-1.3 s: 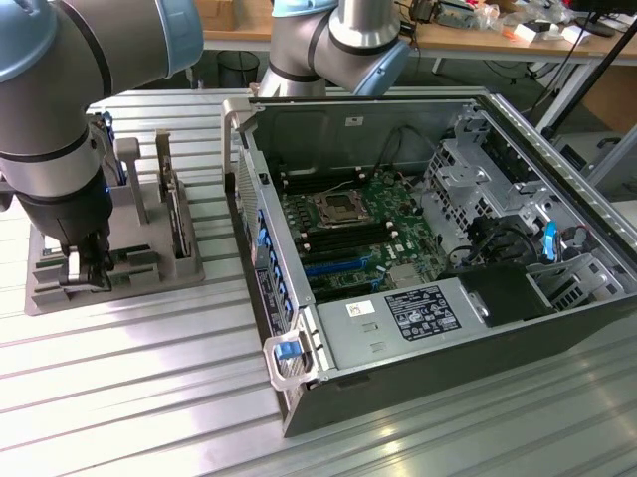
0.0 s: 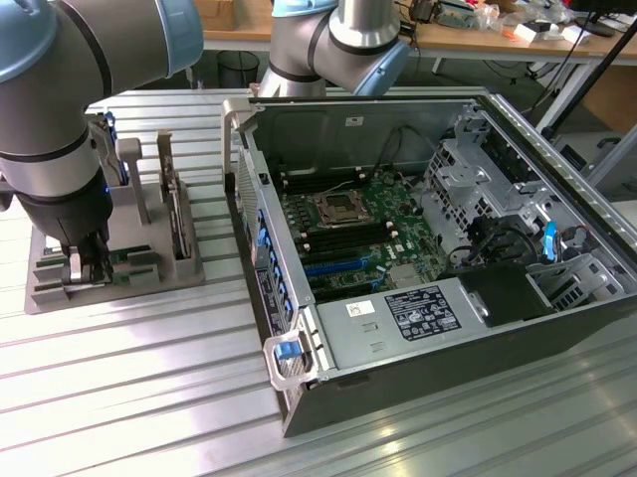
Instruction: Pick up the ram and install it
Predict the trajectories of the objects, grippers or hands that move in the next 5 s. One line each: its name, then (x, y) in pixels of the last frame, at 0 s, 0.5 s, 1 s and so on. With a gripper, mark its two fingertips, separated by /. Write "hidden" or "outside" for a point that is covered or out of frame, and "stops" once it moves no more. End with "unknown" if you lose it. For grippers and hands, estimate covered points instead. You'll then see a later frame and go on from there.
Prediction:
gripper: (104, 278)/(104, 281) (104, 277)/(104, 279) (103, 275)/(103, 278) (102, 273)/(102, 275) (101, 270)/(100, 272) stops

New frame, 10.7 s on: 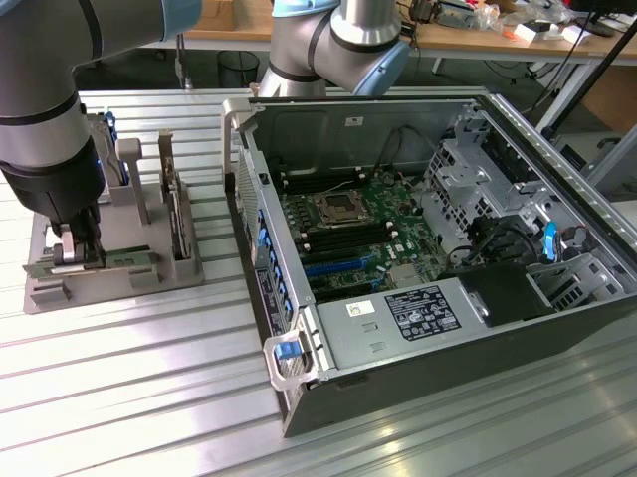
green RAM stick: (87, 266) (88, 265) (90, 264) (91, 262) (91, 260) (91, 258) (91, 256) (91, 254) (90, 251) stops
gripper: (97, 262)/(97, 264) (98, 261)/(98, 264) (101, 261)/(101, 263) (102, 258)/(102, 260) (101, 255)/(102, 257) (101, 254)/(102, 256) (102, 252)/(102, 254) (102, 248)/(102, 251) (101, 246)/(101, 248) stops

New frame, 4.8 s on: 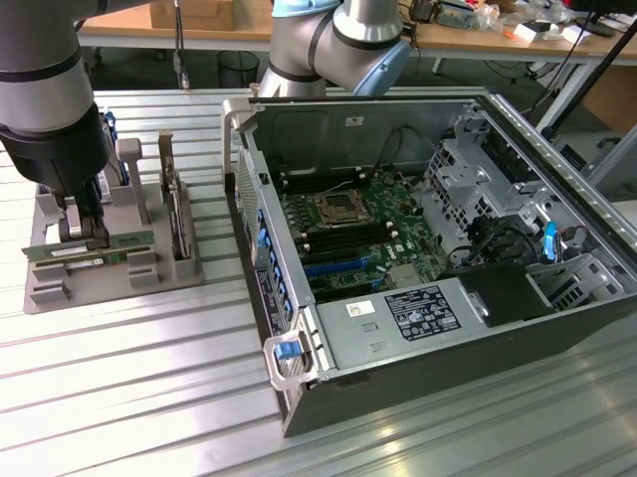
green RAM stick: (89, 247) (88, 246) (88, 245) (88, 244) (88, 243) (88, 242) (89, 239) (90, 236) (87, 231) (86, 226) (84, 222)
gripper: (100, 243)/(100, 245) (100, 242)/(100, 244) (100, 240)/(100, 243) (100, 239)/(100, 242) (100, 239)/(100, 241) (100, 238)/(100, 241) (103, 236)/(103, 238) (102, 232)/(102, 234) (100, 226)/(100, 229) (98, 222)/(98, 224) (96, 217)/(96, 219)

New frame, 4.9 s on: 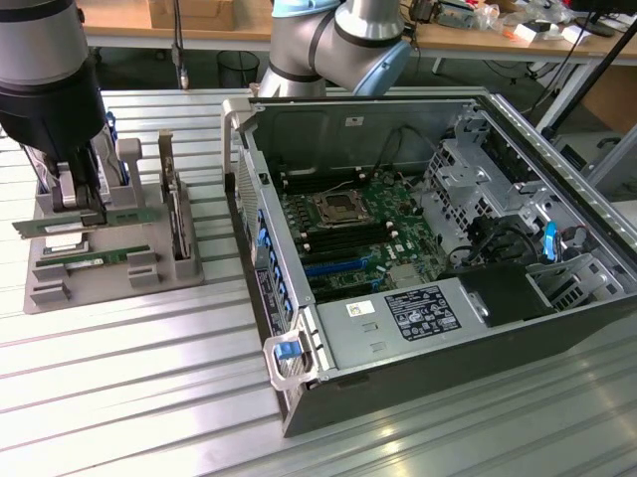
green RAM stick: (85, 223) (82, 218) (80, 213) (79, 210) (77, 206) (76, 203) (75, 201) (73, 196) (70, 190) (68, 184) (66, 178)
gripper: (97, 218)/(97, 220) (95, 214)/(95, 216) (93, 209)/(94, 211) (92, 206)/(92, 208) (91, 202)/(91, 205) (90, 199)/(90, 202) (89, 196)/(89, 198) (87, 191)/(87, 194) (85, 184)/(85, 187) (83, 179)/(83, 182) (81, 174)/(81, 177)

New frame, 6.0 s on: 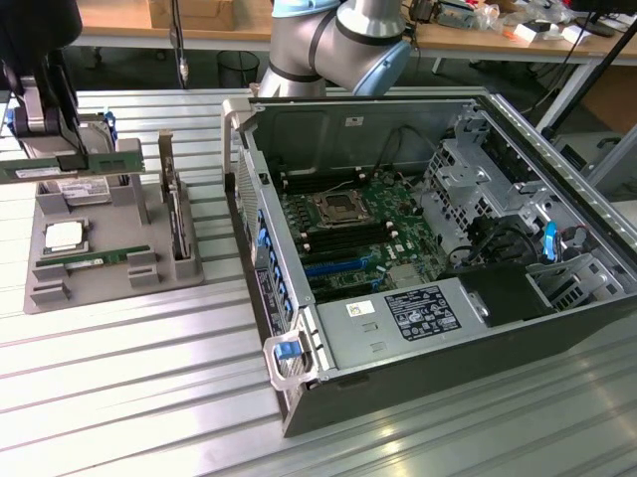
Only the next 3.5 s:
green RAM stick: (62, 167) (60, 163) (58, 158) (56, 152) (52, 144) (50, 138) (48, 134) (46, 130)
gripper: (77, 164)/(77, 166) (75, 158)/(75, 161) (73, 154)/(74, 157) (71, 147)/(71, 150) (69, 140)/(69, 143) (66, 135)/(66, 137) (64, 129)/(64, 131) (63, 125)/(63, 127)

